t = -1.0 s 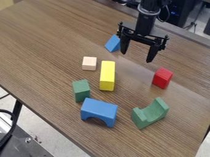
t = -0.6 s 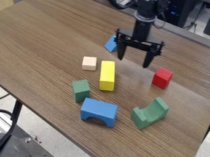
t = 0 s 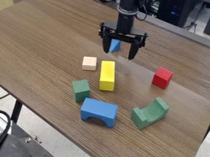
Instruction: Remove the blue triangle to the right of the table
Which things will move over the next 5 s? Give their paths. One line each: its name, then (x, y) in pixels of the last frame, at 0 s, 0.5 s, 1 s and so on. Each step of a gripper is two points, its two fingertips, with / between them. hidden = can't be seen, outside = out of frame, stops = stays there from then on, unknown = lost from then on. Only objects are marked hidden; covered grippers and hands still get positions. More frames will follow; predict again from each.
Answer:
blue triangular block: (113, 44) (113, 44) (113, 44) (113, 44) (113, 44) (113, 44) (113, 44) (120, 45) (124, 43) (128, 42) (155, 41)
black robot gripper: (106, 52)/(130, 59) (106, 38)/(129, 44) (99, 33)/(122, 38) (95, 41)/(118, 45) (95, 39)/(118, 43) (98, 32)/(121, 36) (106, 32)/(128, 35) (111, 45)/(133, 47) (115, 44)/(134, 46) (119, 43)/(135, 44) (147, 42)/(163, 44)

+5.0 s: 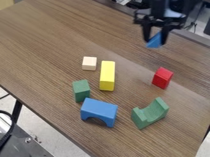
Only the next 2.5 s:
blue triangular block: (155, 41) (169, 59) (169, 65) (167, 63) (164, 62) (162, 61)
red cube: (162, 78) (162, 78) (160, 82) stops
black robot gripper: (147, 42)/(163, 44) (161, 60)/(176, 64) (162, 68)/(176, 72) (157, 66)/(174, 71) (153, 63)/(173, 69) (148, 61)/(171, 68)

